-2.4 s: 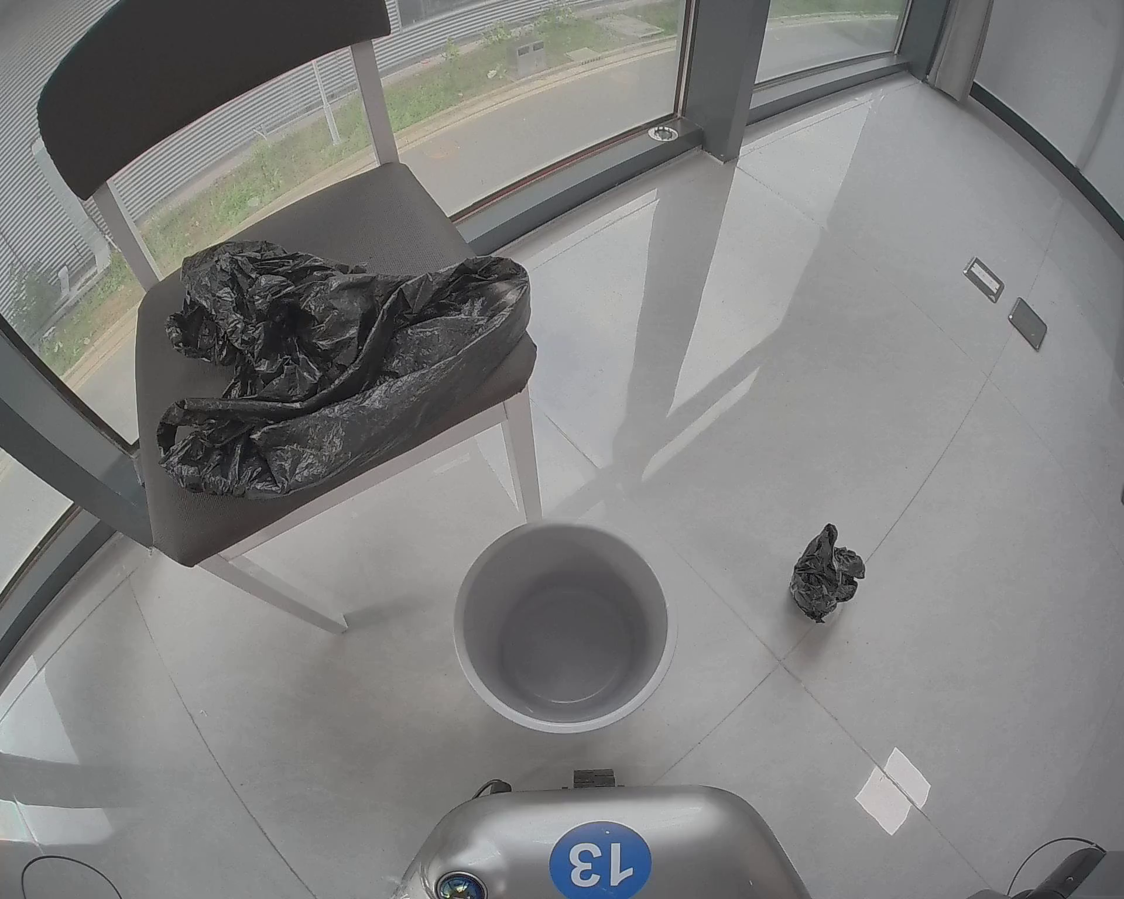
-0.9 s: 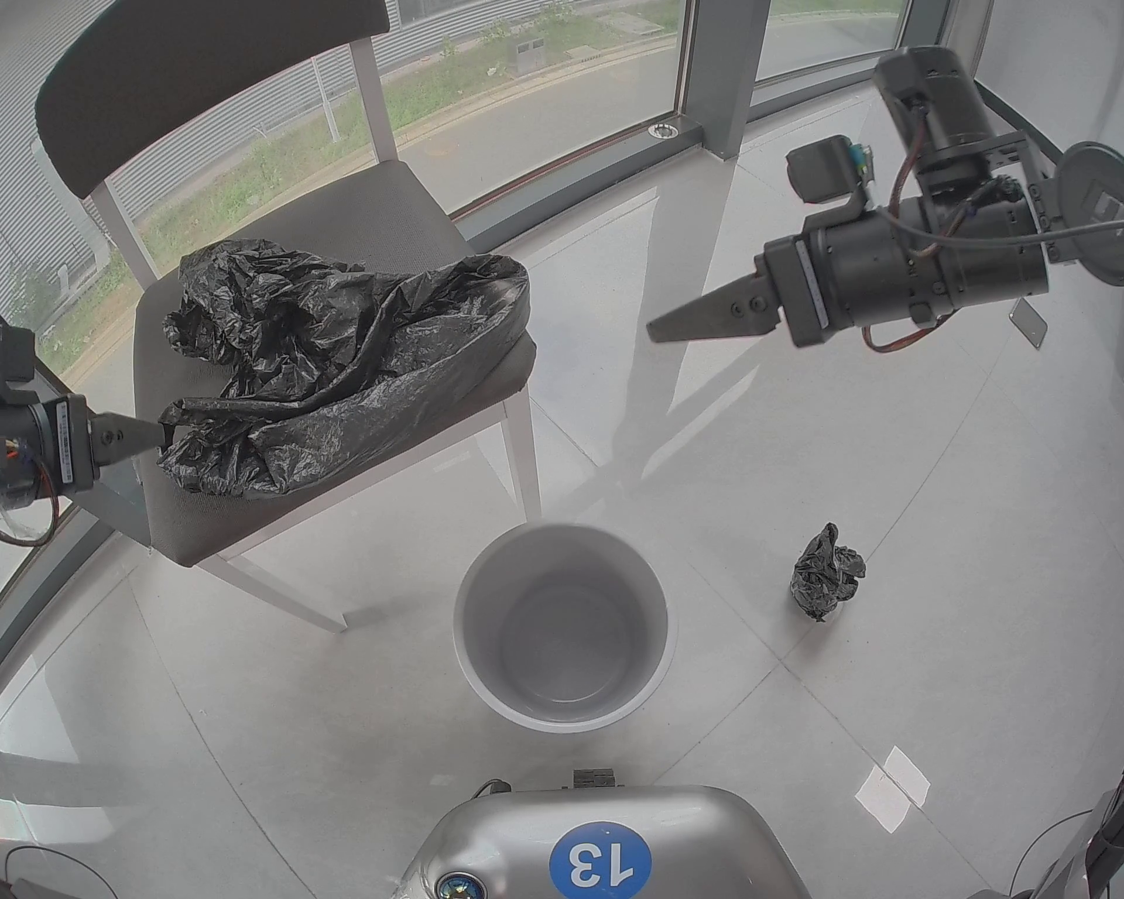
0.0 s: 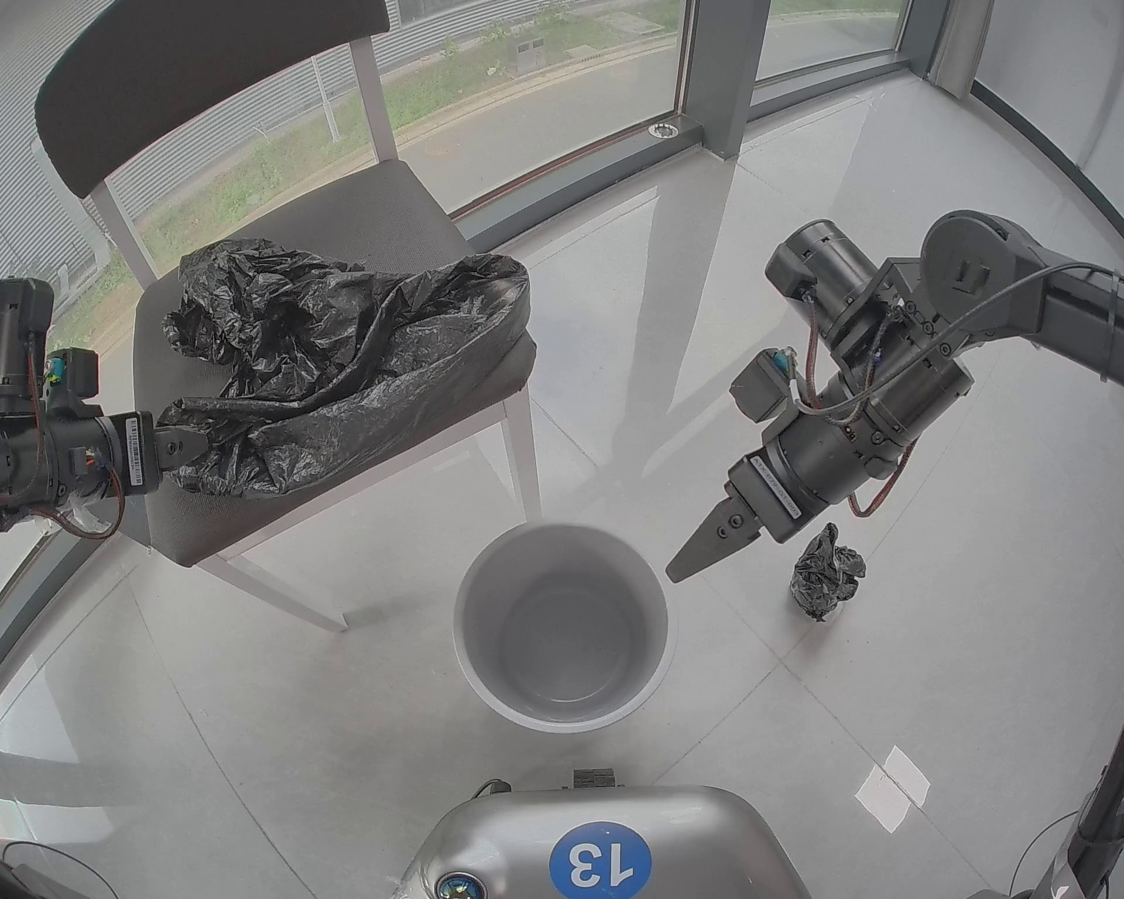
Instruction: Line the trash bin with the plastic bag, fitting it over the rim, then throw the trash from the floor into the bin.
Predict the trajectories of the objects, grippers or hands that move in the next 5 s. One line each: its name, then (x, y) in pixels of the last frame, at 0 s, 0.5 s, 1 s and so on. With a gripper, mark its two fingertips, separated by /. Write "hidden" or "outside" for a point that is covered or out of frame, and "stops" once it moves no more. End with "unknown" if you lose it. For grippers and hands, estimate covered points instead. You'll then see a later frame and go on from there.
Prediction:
large black plastic bag: (334, 367) (334, 367) (334, 367) (334, 367) (334, 367) (334, 367) (336, 367) (346, 364) (357, 362) (364, 359) (349, 368)
robot's left gripper: (119, 452)/(203, 443) (116, 448)/(201, 438) (115, 444)/(200, 434) (119, 451)/(203, 441) (148, 449)/(232, 439) (155, 458)/(229, 449) (191, 454)/(195, 453) (194, 445)/(198, 445) (210, 431)/(215, 430) (217, 431)/(222, 431) (185, 449)/(189, 449)
robot's right gripper: (676, 572)/(745, 529) (882, 581)/(933, 543) (1100, 402)/(1101, 373) (994, 292)/(1027, 285) (851, 327)/(906, 307) (805, 300)/(866, 284) (701, 331)/(777, 303) (595, 331)/(684, 314) (546, 312)/(639, 302) (551, 323)/(641, 312) (547, 349)/(635, 336)

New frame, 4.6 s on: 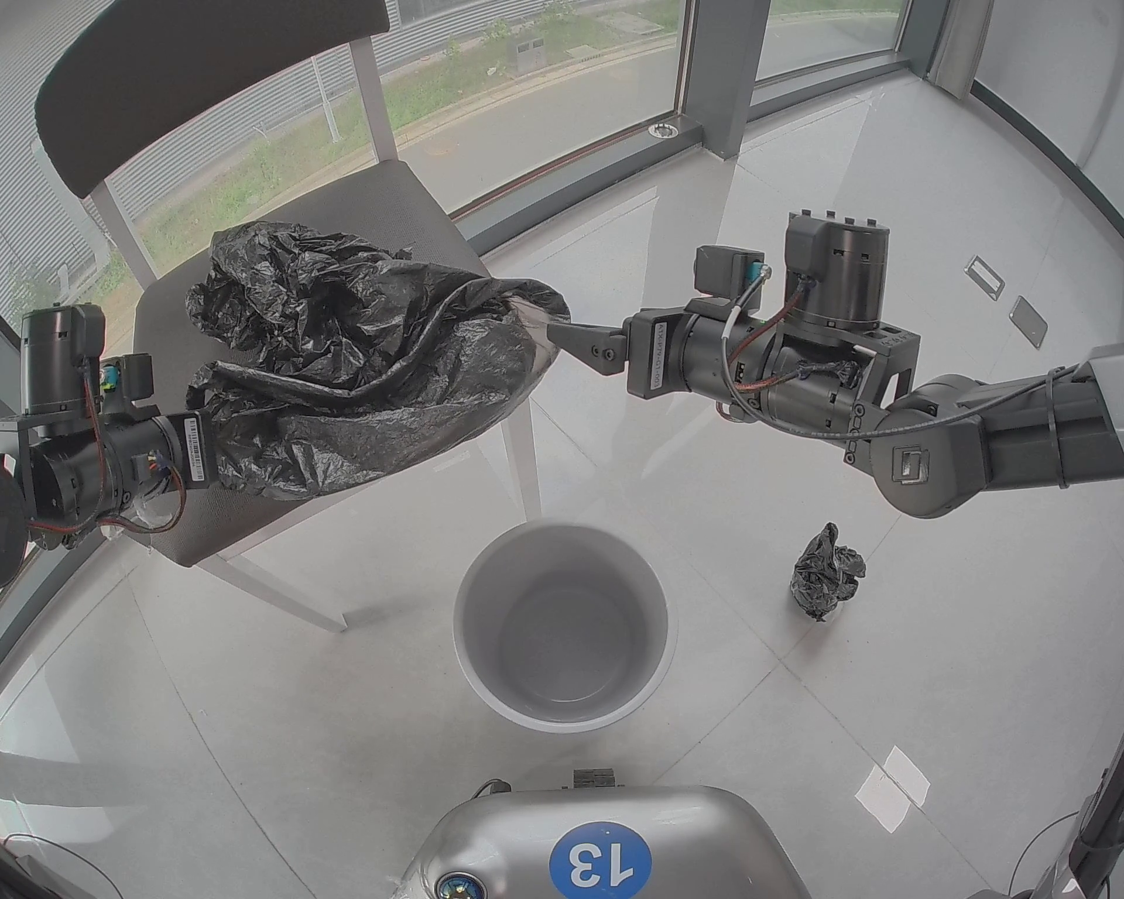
large black plastic bag: (362, 358) (346, 370) (369, 360) (386, 332) (406, 298) (446, 286) (484, 272) (509, 250) (523, 243) (541, 255) (618, 353)
robot's left gripper: (209, 431)/(214, 430) (185, 452)/(189, 451) (211, 396)/(216, 396) (229, 333)/(234, 332) (275, 231)/(280, 229) (360, 140)/(366, 137) (438, 36)/(445, 32) (489, 11)/(496, 6) outside (518, 19)/(526, 15) (563, 95)/(571, 91)
robot's right gripper: (553, 326)/(642, 315) (546, 354)/(633, 341) (543, 370)/(629, 360) (554, 382)/(638, 372) (558, 409)/(641, 396) (561, 417)/(644, 404) (562, 418)/(644, 406) (533, 420)/(617, 405) (558, 416)/(568, 414) (582, 423)/(586, 422) (737, 423)/(741, 422)

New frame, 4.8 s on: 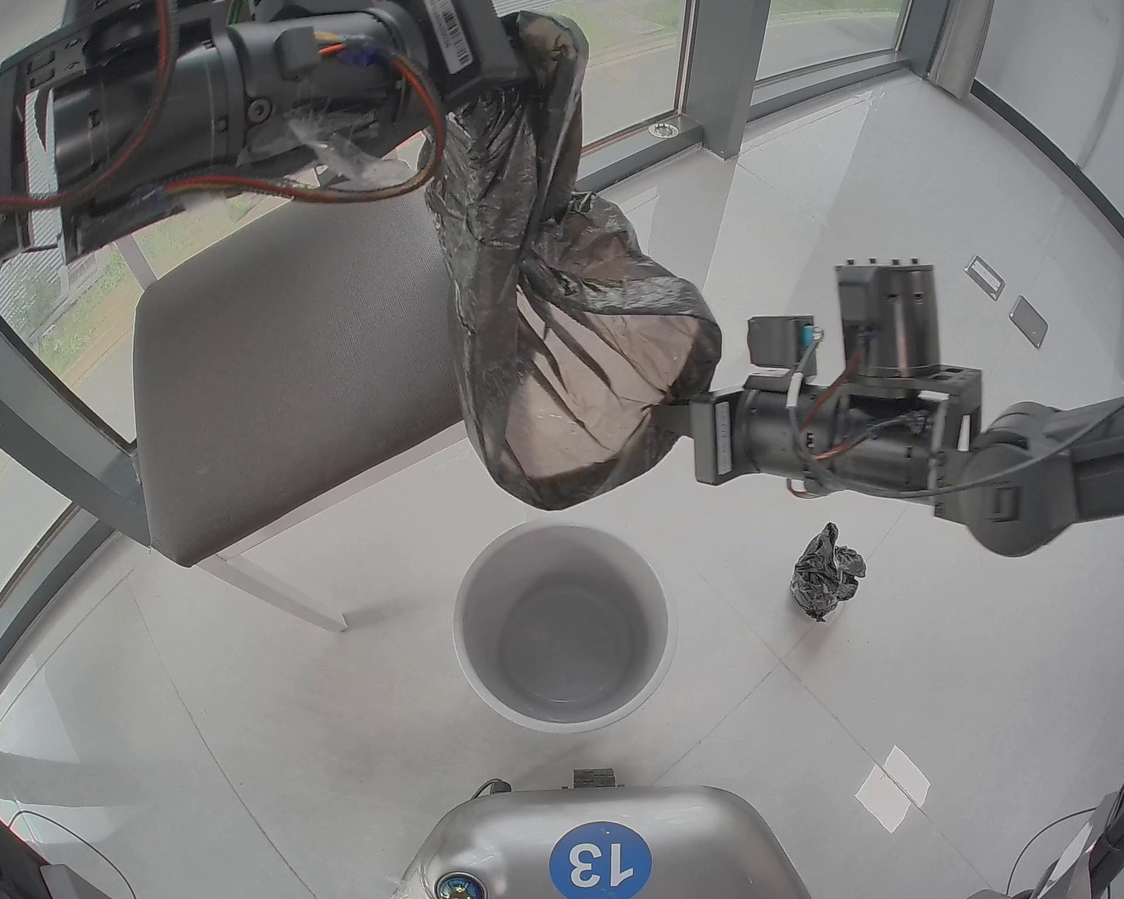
large black plastic bag: (562, 307) (702, 421) (652, 601) (625, 627) (598, 653) (570, 668) (566, 645) (581, 644) (576, 645) (576, 626) (576, 614)
robot's left gripper: (530, 66)/(538, 62) (623, 241)/(632, 237) (532, 555)/(540, 554) (498, 655)/(506, 654) (533, 666)/(540, 664) (471, 591)/(476, 589) (453, 561)/(458, 559) (445, 586)/(450, 584) (436, 587)/(441, 585) (426, 567)/(431, 566) (425, 543)/(429, 542)
robot's right gripper: (655, 413)/(659, 412) (828, 495)/(831, 493) (779, 592)/(782, 589) (698, 707)/(701, 704) (685, 706)/(688, 704) (658, 665)/(661, 663) (687, 647)/(690, 645) (696, 650)/(699, 648) (692, 657)/(694, 655) (694, 633)/(696, 631) (682, 612)/(685, 611)

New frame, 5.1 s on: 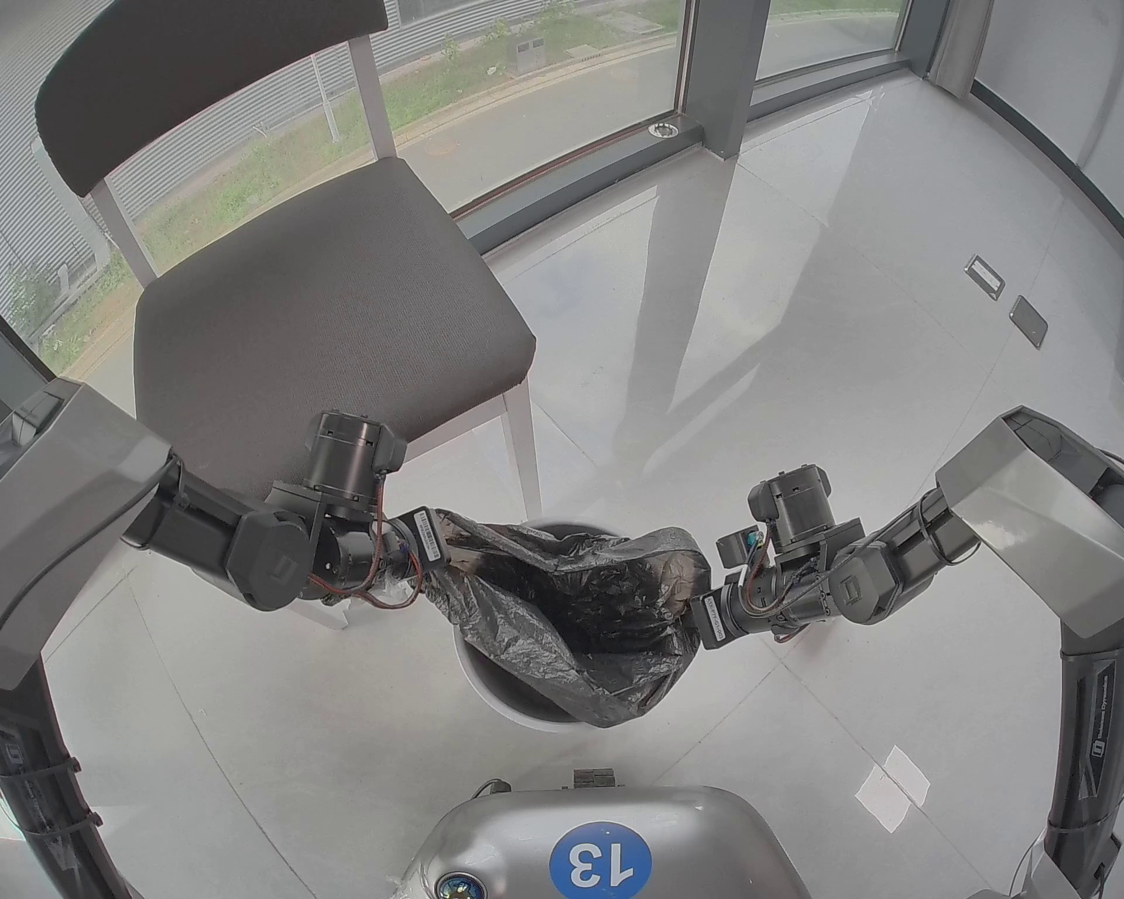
large black plastic bag: (576, 613) (569, 636) (557, 623) (559, 606) (560, 599) (562, 598) (567, 597) (572, 596) (573, 604) stops
gray chair with white legs: (292, 291) (292, 291) (292, 291) (292, 278) (292, 271) stops
robot's left gripper: (424, 551)/(428, 549) (422, 585)/(427, 583) (420, 566)/(425, 565) (424, 504)/(428, 502) (428, 505)/(432, 502) (426, 501)/(430, 499) (436, 471)/(440, 469) (479, 468)/(482, 466) (431, 495)/(493, 461) (404, 539)/(490, 509) (370, 540)/(471, 527)
robot's right gripper: (684, 618)/(687, 617) (683, 640)/(687, 638) (661, 628)/(724, 601) (662, 597)/(726, 567) (660, 599)/(725, 568) (660, 604)/(726, 572) (665, 608)/(730, 575) (675, 615)/(740, 582) (678, 617)/(743, 583) (682, 620)/(747, 582) (689, 641)/(755, 599)

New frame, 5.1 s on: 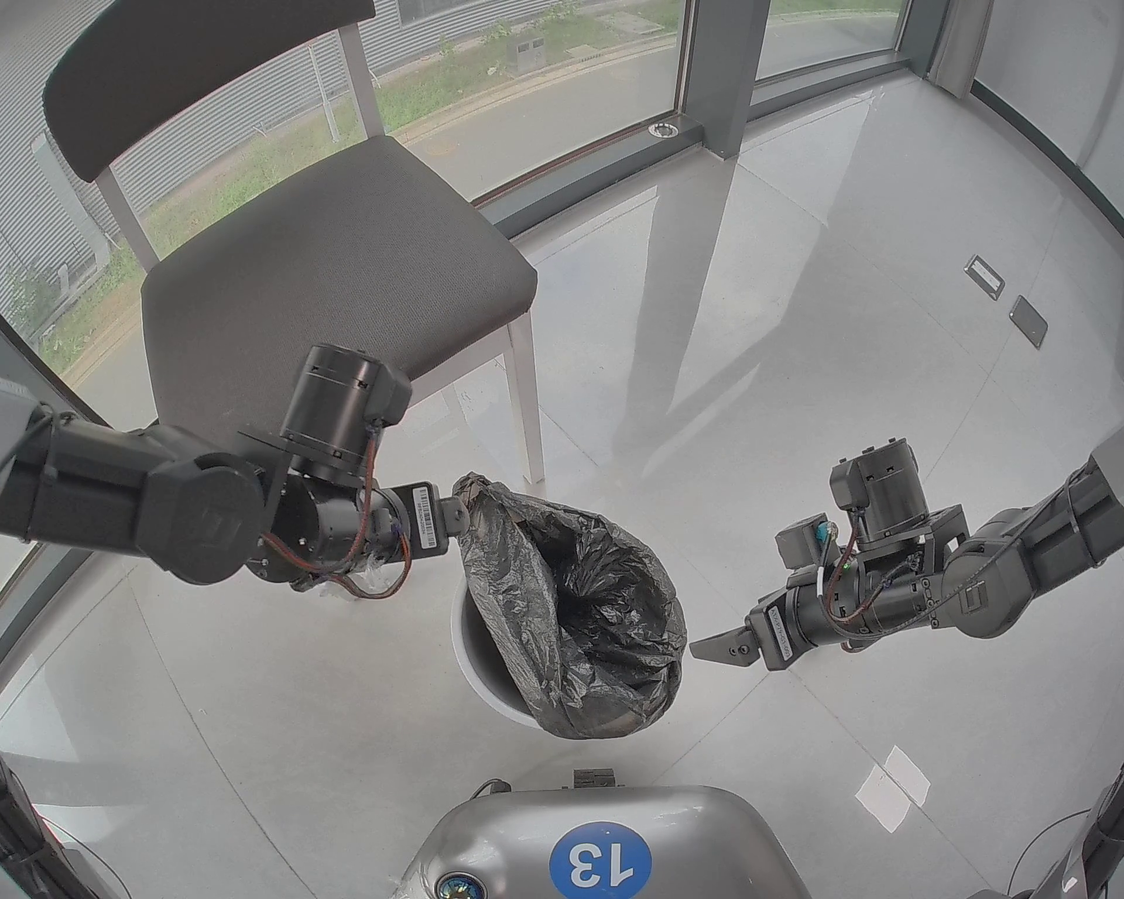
gray chair with white legs: (295, 263) (295, 263) (295, 263) (295, 263) (291, 256) (282, 239) (275, 227) stops
robot's left gripper: (364, 536)/(466, 520) (372, 581)/(475, 570) (394, 583)/(499, 579) (447, 553)/(547, 554) (460, 579)/(555, 576) (458, 571)/(555, 566) (469, 566)/(570, 560) (438, 558)/(554, 556) (522, 643)/(642, 645) (497, 666)/(611, 667) (535, 679)/(566, 679)
robot's right gripper: (694, 646)/(761, 604) (717, 627)/(791, 593) (727, 619)/(802, 572) (701, 683)/(775, 615) (704, 727)/(774, 651) (690, 712)/(763, 637) (697, 718)/(768, 640) (698, 725)/(767, 644) (704, 736)/(772, 654) (714, 745)/(780, 661) (717, 764)/(778, 675)

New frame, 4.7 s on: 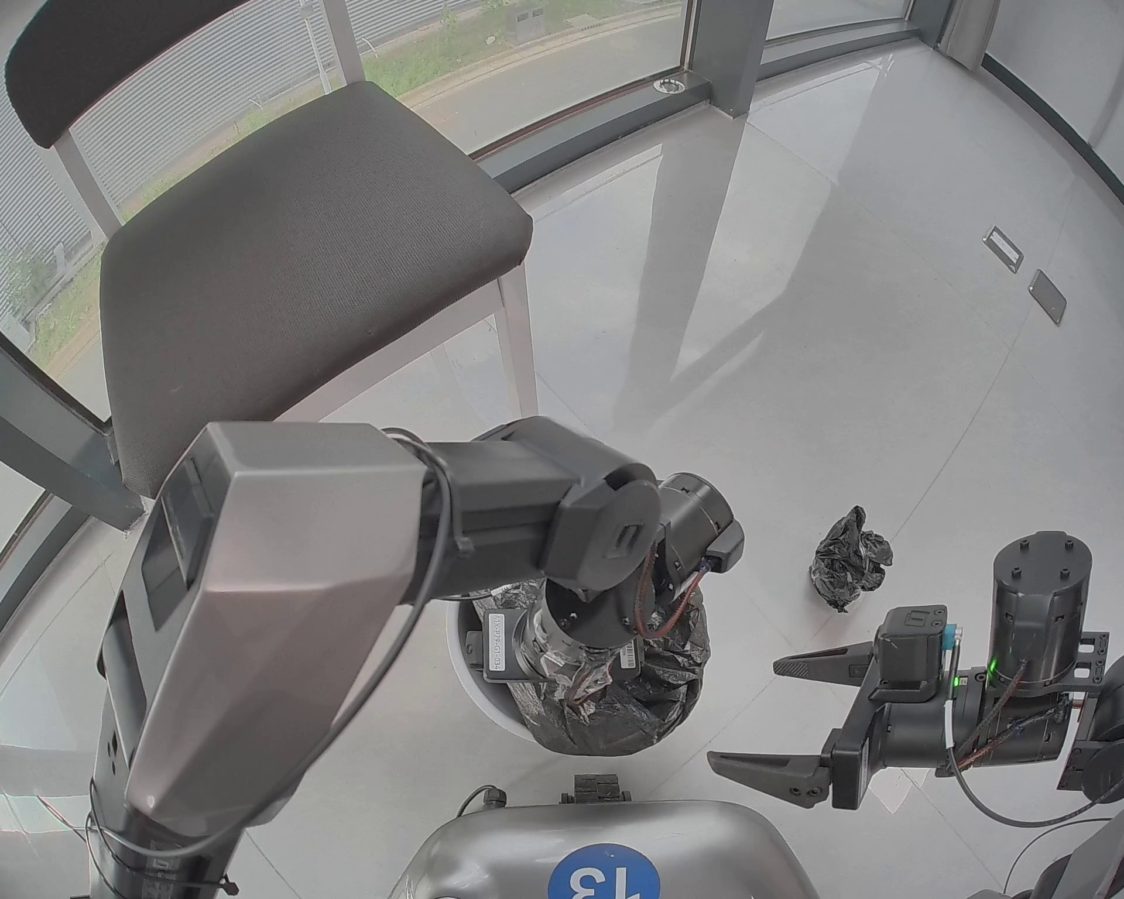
large black plastic bag: (587, 616) (582, 616) (578, 615) (574, 615) (574, 615) (574, 616) (573, 619) (564, 622) (562, 620) (573, 615) (573, 615)
robot's left gripper: (495, 665)/(606, 665) (541, 679)/(547, 679) (497, 678)/(503, 679) (506, 677)/(513, 677) (454, 678)/(574, 678) (484, 679)/(559, 677) (497, 691)/(502, 691) (454, 705)/(459, 705) (425, 702)/(430, 702) (366, 690)/(484, 699) (373, 644)/(494, 665)
robot's right gripper: (715, 756)/(778, 670) (719, 767)/(779, 677) (721, 765)/(781, 676) (722, 766)/(781, 677) (722, 768)/(781, 679) (728, 783)/(786, 694) (728, 790)/(785, 700) (728, 791)/(784, 701) (728, 794)/(784, 702) (728, 795)/(784, 703) (755, 766)/(811, 676)

